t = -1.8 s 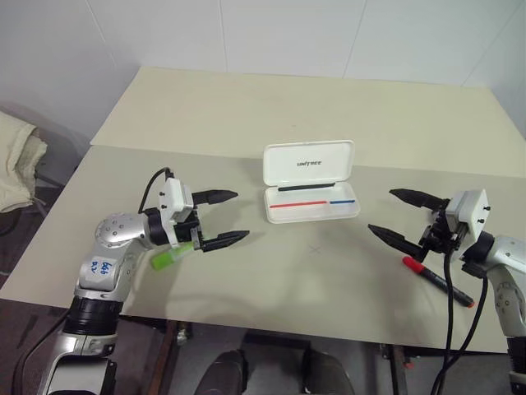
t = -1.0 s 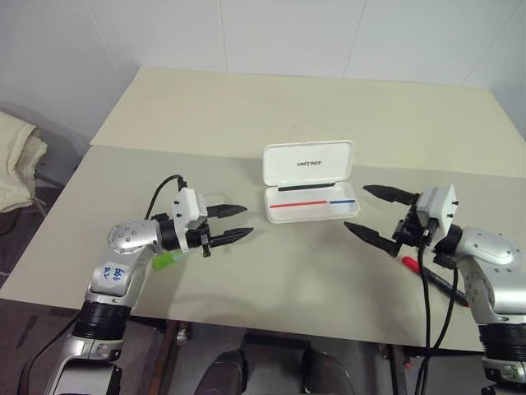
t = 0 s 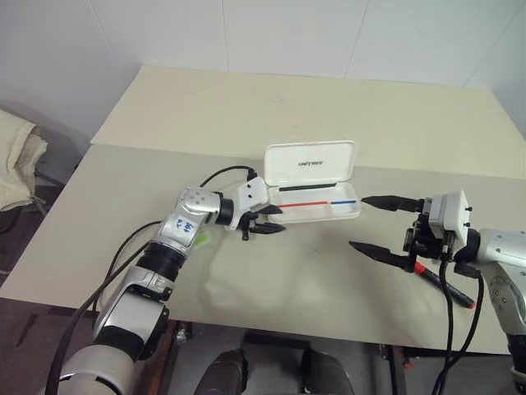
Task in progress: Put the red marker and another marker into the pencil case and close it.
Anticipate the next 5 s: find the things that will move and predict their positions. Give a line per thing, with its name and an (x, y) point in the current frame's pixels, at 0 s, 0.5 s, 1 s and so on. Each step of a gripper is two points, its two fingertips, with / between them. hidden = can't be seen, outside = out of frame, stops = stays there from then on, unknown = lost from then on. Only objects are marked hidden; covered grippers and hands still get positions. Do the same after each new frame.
white pencil case: (311, 182) (311, 180) (313, 182) (313, 199) (313, 211) (312, 214) (312, 214) (308, 213) (306, 213) (301, 213) (299, 213)
black marker with red cap: (438, 281) (438, 281) (438, 281) (438, 281) (440, 283) (440, 284) (439, 283) (435, 280) (433, 278) (425, 277) (382, 233)
small gray pencil sharpener: hidden (437, 218) (437, 218) hidden (439, 219) (439, 219) (439, 219) (435, 217) (432, 216) (425, 213) hidden
left gripper: (283, 212)/(285, 228) (291, 216)/(293, 232) (293, 216)/(294, 221) (287, 233)/(289, 240) (286, 246)/(288, 253) (291, 249)/(293, 269) (308, 239)/(310, 274) (299, 219)/(300, 262) (253, 206)/(254, 251) (227, 199)/(230, 244) (221, 198)/(225, 242)
right gripper: (361, 199)/(349, 242) (375, 190)/(359, 235) (380, 183)/(363, 229) (379, 177)/(362, 222) (384, 190)/(369, 234) (388, 202)/(375, 245) (386, 203)/(373, 243) (405, 222)/(392, 257) (428, 251)/(417, 281) (423, 266)/(417, 284) (376, 227)/(374, 238)

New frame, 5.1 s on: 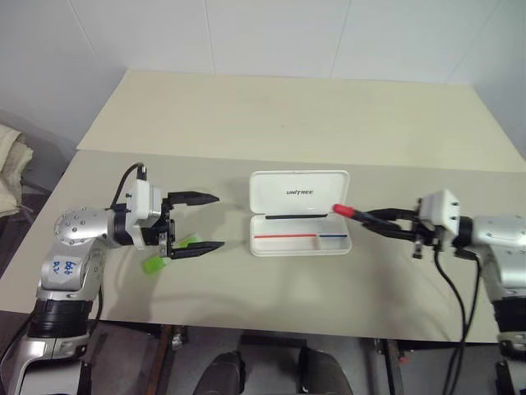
black marker with red cap: (369, 219) (288, 233) stops
green highlighter: (173, 253) (168, 256) (168, 256) (168, 256) (168, 256) (169, 256) (172, 252) (193, 233) (256, 233) (284, 235) (287, 239)
left gripper: (219, 199)/(224, 243) (215, 206)/(223, 249) (216, 207)/(225, 251) (206, 214)/(219, 254) (152, 242)/(173, 273) (154, 244)/(174, 271) (166, 247)/(176, 261) (187, 229)/(194, 243) (251, 226)/(253, 243) (281, 228)/(283, 244) (284, 232)/(288, 247)
right gripper: (363, 213)/(362, 225) (286, 227)/(287, 239) (282, 210)/(286, 236) (284, 195)/(288, 241) (332, 189)/(332, 234) (339, 188)/(338, 234) (339, 192)/(339, 238) (343, 198)/(343, 243) (365, 214)/(359, 257) (381, 224)/(370, 267) (382, 221)/(370, 264)

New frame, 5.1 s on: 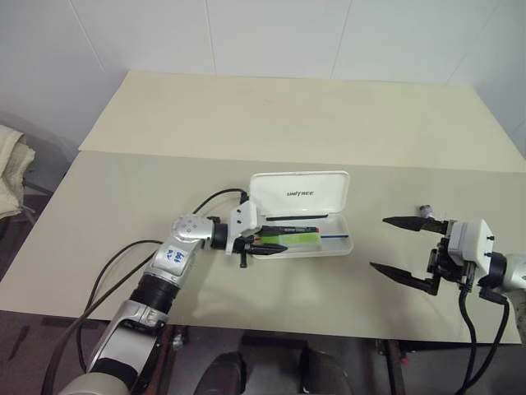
white pencil case: (301, 215) (300, 216) (300, 216) (300, 216) (299, 216) (296, 216) (292, 216) stops
green highlighter: (287, 239) (286, 248) (286, 248) (286, 248) (285, 247) (283, 247) stops
small gray pencil sharpener: (427, 212) (427, 212) (427, 212) (427, 212) (416, 209) (390, 211) (352, 218) (323, 230) (325, 235) (330, 243) (330, 243)
left gripper: (284, 233)/(288, 248) (292, 224)/(296, 261) (284, 197)/(288, 240) (264, 186)/(272, 228) (264, 181)/(272, 225) (257, 189)/(265, 232) (245, 204)/(252, 245) (246, 208)/(255, 249) (242, 208)/(253, 249) (243, 202)/(254, 245) (233, 203)/(244, 244)
right gripper: (382, 220)/(370, 263) (376, 215)/(362, 257) (441, 189)/(404, 204) (437, 211)/(399, 214) (424, 209)/(406, 213) (396, 210)/(386, 216) (353, 214)/(351, 223) (326, 224)/(326, 235) (329, 230)/(328, 239) (330, 223)/(335, 255) (339, 201)/(343, 239)

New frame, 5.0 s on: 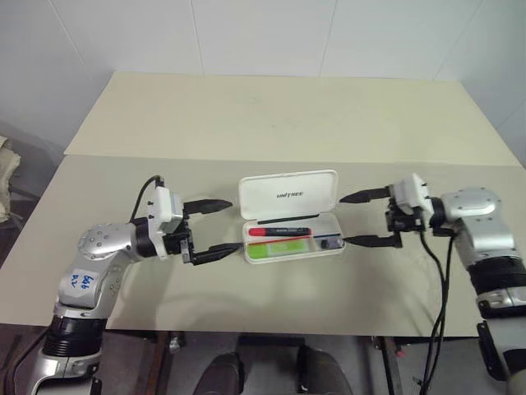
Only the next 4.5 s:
white pencil case: (290, 216) (290, 216) (292, 219) (295, 221) (298, 224) (299, 233) stops
left gripper: (233, 203)/(244, 244) (215, 217)/(219, 233) (230, 210)/(231, 216) (245, 199)/(246, 203) (260, 188)/(261, 191) (274, 212)/(275, 214) (288, 226)/(289, 229) (298, 231)/(298, 234) (227, 207)/(237, 232) (210, 192)/(228, 227)
right gripper: (339, 201)/(343, 239) (370, 202)/(372, 244) (369, 204)/(371, 246) (368, 207)/(370, 250) (367, 211)/(368, 253) (365, 211)/(365, 255) (364, 212)/(363, 256) (363, 212)/(361, 256) (370, 208)/(365, 248) (383, 205)/(375, 244)

